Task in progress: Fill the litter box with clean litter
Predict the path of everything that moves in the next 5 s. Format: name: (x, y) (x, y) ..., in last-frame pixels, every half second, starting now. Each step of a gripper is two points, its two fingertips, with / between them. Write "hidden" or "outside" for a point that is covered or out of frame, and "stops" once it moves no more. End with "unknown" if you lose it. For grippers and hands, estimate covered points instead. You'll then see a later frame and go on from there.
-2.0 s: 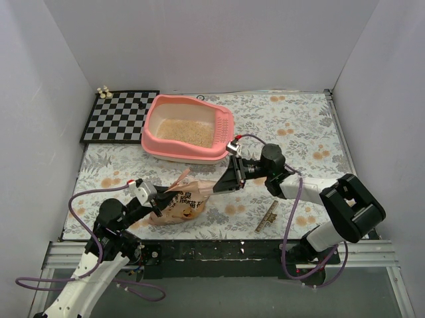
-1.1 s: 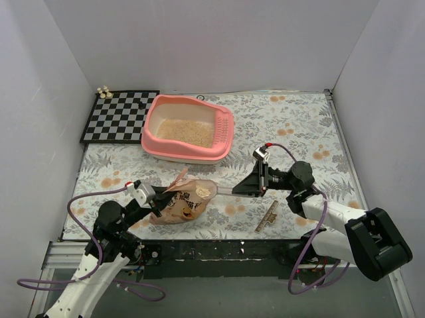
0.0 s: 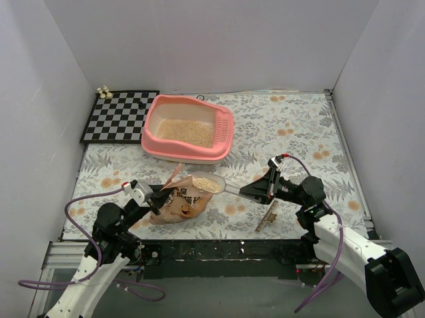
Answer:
clear plastic scoop: (216, 184) (215, 161) (213, 137) (225, 127) (242, 120) (265, 118) (297, 127) (294, 126) (292, 125) stops
robot's left gripper: (173, 182)/(175, 184) (171, 180)/(172, 182) (171, 180)/(173, 181) (174, 176)/(175, 177) (176, 173)/(178, 174) stops
robot's right gripper: (240, 188)/(239, 191) (237, 166)/(237, 169) (228, 141)/(229, 144) (218, 132)/(221, 134) (220, 124)/(224, 125) (275, 123)/(280, 124) (294, 139)/(298, 140) (293, 131)/(297, 133) (292, 134)/(295, 136) (290, 134)/(297, 139) (270, 120)/(279, 122)

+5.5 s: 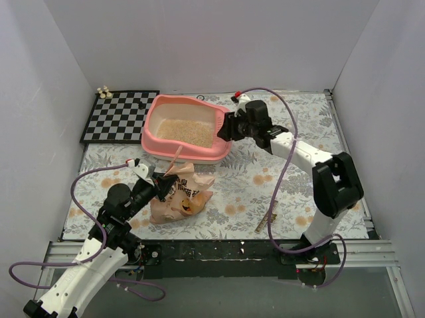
pink litter box: (187, 129) (187, 129) (188, 129) (216, 131) (226, 131) (232, 132) stops
tan printed litter bag: (181, 194) (181, 194) (181, 194) (181, 194) (185, 194) (190, 193) (208, 185) (218, 179) stops
robot's left gripper: (175, 174)/(177, 175) (176, 173)/(177, 175) (176, 173)/(178, 174) (176, 173)/(178, 174) (177, 174)/(179, 175) (191, 176)/(192, 178) (214, 165)/(214, 167) (212, 153)/(214, 163) (168, 154)/(184, 166) (166, 166)/(182, 173) (168, 166)/(184, 174)
robot's right gripper: (218, 134)/(226, 132) (200, 133)/(205, 132) (204, 119)/(208, 120) (240, 124)/(241, 124) (256, 126)/(261, 128) (249, 137)/(258, 133) (260, 164)/(270, 161) (257, 185)/(267, 180) (250, 190)/(259, 181) (244, 189)/(251, 179) (242, 187)/(249, 177)

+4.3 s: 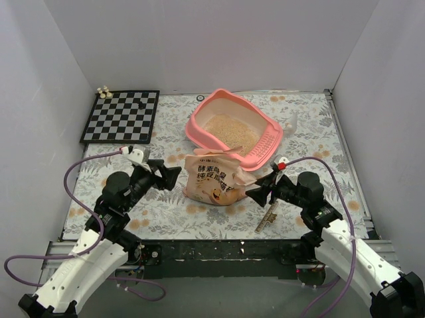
tan printed litter bag: (217, 178) (217, 178) (217, 178) (217, 178) (217, 178) (219, 180) (221, 181) (221, 181) (216, 184) (213, 191) (213, 189)
robot's left gripper: (163, 160)/(181, 167) (167, 166)/(183, 174) (169, 167)/(184, 175) (170, 168)/(186, 175) (171, 168)/(186, 176) (177, 165)/(192, 174) (192, 166)/(204, 180) (204, 177)/(205, 178) (194, 173)/(195, 174) (181, 184)/(182, 185) (182, 181)/(183, 182)
robot's right gripper: (246, 191)/(254, 181) (243, 186)/(250, 175) (245, 183)/(250, 174) (246, 181)/(250, 174) (244, 183)/(244, 183) (253, 177)/(253, 177) (254, 177)/(254, 177) (253, 177)/(253, 177) (252, 179)/(252, 179) (254, 184)/(254, 184) (259, 181)/(261, 178)

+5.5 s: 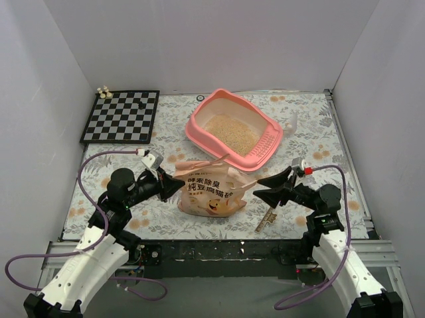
tan printed litter bag: (213, 189) (214, 189) (213, 189) (214, 189) (213, 189) (213, 189) (212, 189) (211, 190) (212, 193) (213, 196) (212, 202)
robot's left gripper: (183, 180)/(184, 181) (183, 182)/(185, 183) (183, 183)/(185, 184) (184, 183)/(185, 184) (184, 182)/(185, 183) (184, 182)/(185, 183) (185, 181)/(186, 182) (185, 182)/(186, 183) (190, 178)/(196, 186) (196, 183)/(197, 184) (191, 194)/(192, 194)
robot's right gripper: (254, 190)/(258, 180) (251, 181)/(255, 169) (250, 191)/(250, 176) (246, 190)/(247, 176) (239, 193)/(238, 182) (237, 190)/(237, 184) (236, 188)/(235, 181) (233, 183)/(233, 183) (237, 187)/(237, 187) (238, 187)/(238, 187) (242, 189)/(242, 189)

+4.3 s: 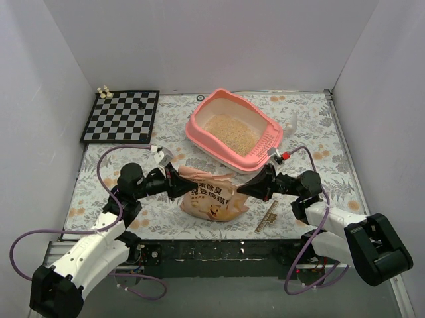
tan printed litter bag: (213, 194) (212, 200) (211, 206) (212, 216) (215, 221) (215, 221) (215, 221) (214, 221) (211, 220) (211, 218) (213, 214)
robot's left gripper: (197, 184)/(198, 185) (192, 187)/(193, 187) (190, 206)/(190, 205) (188, 223)/(188, 222) (187, 231)/(188, 230) (188, 229)/(188, 228) (187, 229)/(188, 228) (187, 229)/(188, 228) (188, 225)/(189, 224) (167, 179)/(171, 180) (188, 196)/(192, 198)
robot's right gripper: (237, 187)/(237, 187) (242, 186)/(242, 186) (242, 198)/(242, 198) (245, 216)/(245, 216) (247, 214)/(250, 216) (226, 211)/(231, 202) (211, 231)/(212, 214) (222, 235)/(221, 217) (226, 233)/(226, 225) (225, 227)/(225, 227) (228, 219)/(228, 219)

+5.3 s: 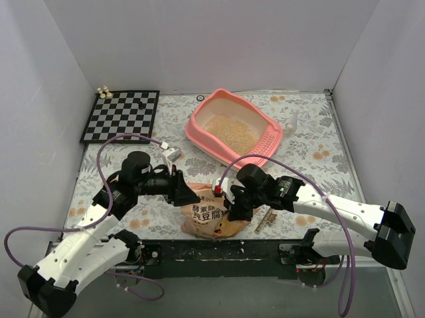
tan printed litter bag: (214, 212) (217, 212) (219, 213) (220, 210) (221, 203) (221, 196) (222, 195) (223, 197) (224, 198) stops
robot's left gripper: (196, 195)/(201, 200) (212, 199)/(218, 212) (219, 206)/(225, 222) (220, 211)/(221, 212) (210, 187)/(211, 189) (208, 192)/(209, 194) (207, 192)/(208, 194) (206, 196)/(207, 198) (204, 194)/(208, 200) (202, 185)/(210, 200) (212, 186)/(218, 201)
robot's right gripper: (229, 219)/(229, 219) (231, 218)/(231, 218) (232, 219)/(232, 219) (235, 215)/(235, 215) (230, 194)/(230, 194) (231, 199)/(233, 195) (227, 193)/(232, 175) (217, 203)/(217, 184) (219, 208)/(218, 199) (220, 203)/(220, 203) (225, 203)/(225, 203)

